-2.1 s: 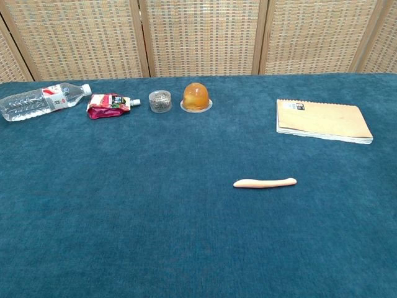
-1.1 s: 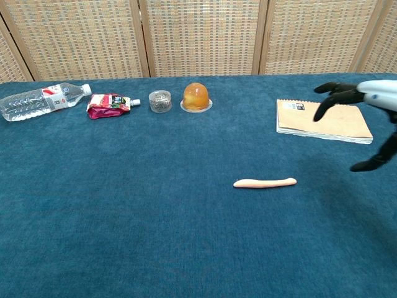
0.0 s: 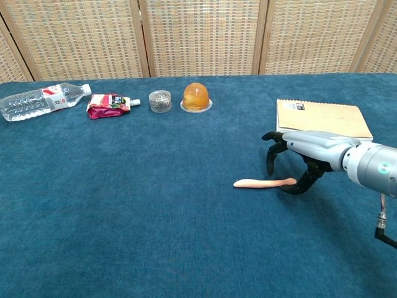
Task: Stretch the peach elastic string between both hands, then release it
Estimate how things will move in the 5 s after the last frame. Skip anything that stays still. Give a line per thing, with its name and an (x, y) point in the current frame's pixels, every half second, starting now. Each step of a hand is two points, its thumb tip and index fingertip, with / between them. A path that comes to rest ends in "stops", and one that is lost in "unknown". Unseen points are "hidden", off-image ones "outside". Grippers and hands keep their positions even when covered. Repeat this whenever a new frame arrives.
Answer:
peach elastic string: (265, 184) (265, 184) (265, 184) (264, 184) (249, 170) (217, 131) (168, 100) (160, 100) stops
left robot hand: outside outside outside outside outside outside (19, 84)/(47, 19) (94, 96)/(116, 51) (137, 111)/(153, 76) (157, 117)/(167, 91) (165, 111)/(169, 94)
right robot hand: (280, 187)/(270, 174) (276, 189)/(268, 179) (274, 188)/(268, 180) (273, 182)/(268, 177) (261, 168)/(255, 163) (230, 133)/(226, 127) (182, 107)/(182, 101) (171, 107)/(172, 101) (171, 109)/(173, 103) (172, 108)/(174, 102) (174, 108)/(175, 101)

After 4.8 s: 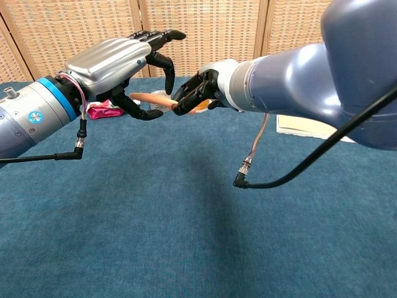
peach elastic string: (161, 101) (165, 101) (168, 97) (170, 94) (170, 91) (165, 79) (144, 53) (121, 40) (124, 52) (155, 54) (192, 57)
left robot hand: (163, 113)/(169, 94) (167, 107)/(169, 96) (171, 103)/(173, 95) (173, 100)/(175, 94) (168, 94)/(170, 89) (153, 77)/(154, 71) (112, 35)/(112, 28) outside outside outside outside
right robot hand: (172, 107)/(174, 101) (177, 108)/(177, 102) (179, 107)/(180, 100) (183, 105)/(183, 99) (190, 103)/(190, 98) (203, 101)/(202, 94) (216, 97)/(216, 92) (228, 99)/(226, 94) (265, 88)/(263, 81) (318, 74)/(316, 70) (393, 73)/(390, 67)

